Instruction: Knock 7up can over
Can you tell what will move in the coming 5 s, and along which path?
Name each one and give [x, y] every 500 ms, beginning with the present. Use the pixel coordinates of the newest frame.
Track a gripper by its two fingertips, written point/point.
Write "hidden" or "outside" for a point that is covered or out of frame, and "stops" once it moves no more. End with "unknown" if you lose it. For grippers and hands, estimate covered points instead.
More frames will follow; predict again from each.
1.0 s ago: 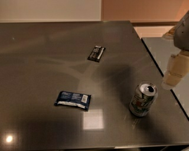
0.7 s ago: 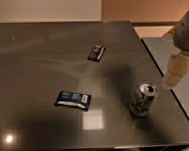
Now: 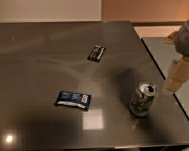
green and silver 7up can: [143, 99] [143, 99] [143, 99] [143, 99] [143, 99] [143, 99] [143, 99] [143, 100] [144, 92] [146, 87] [147, 83]
robot gripper: [162, 42]/[166, 93] [159, 56]/[168, 111] [150, 64]/[163, 120] [143, 68]/[158, 123] [141, 67]/[156, 121] [140, 67]/[154, 120] [138, 74]/[150, 117] [135, 83]/[143, 112] [136, 79]/[140, 101] [136, 75]/[140, 96] [138, 71]/[141, 92]

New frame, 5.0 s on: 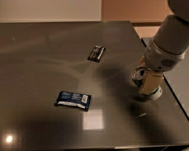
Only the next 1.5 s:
green and silver 7up can: [147, 83] [145, 80] [142, 78] [141, 76]
robot gripper: [138, 71]/[141, 92] [135, 68]/[141, 88] [133, 66]/[139, 86] [131, 65]/[138, 85]

